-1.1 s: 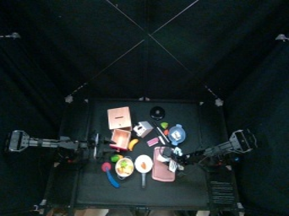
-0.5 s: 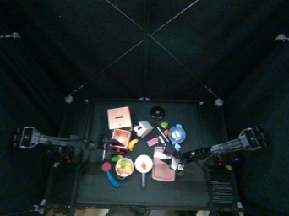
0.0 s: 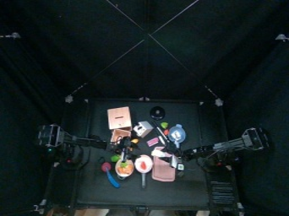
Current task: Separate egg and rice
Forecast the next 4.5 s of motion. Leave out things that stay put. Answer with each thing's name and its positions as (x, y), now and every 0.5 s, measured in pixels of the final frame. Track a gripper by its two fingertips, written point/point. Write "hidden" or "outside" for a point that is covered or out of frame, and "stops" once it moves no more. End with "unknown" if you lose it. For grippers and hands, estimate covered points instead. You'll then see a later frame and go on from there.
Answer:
left gripper: (139, 147)/(137, 157) (147, 146)/(149, 158) (149, 147)/(151, 159) (152, 149)/(152, 158) (153, 150)/(153, 157) (154, 151)/(154, 156) (154, 151)/(154, 156) (153, 151)/(153, 156) stops

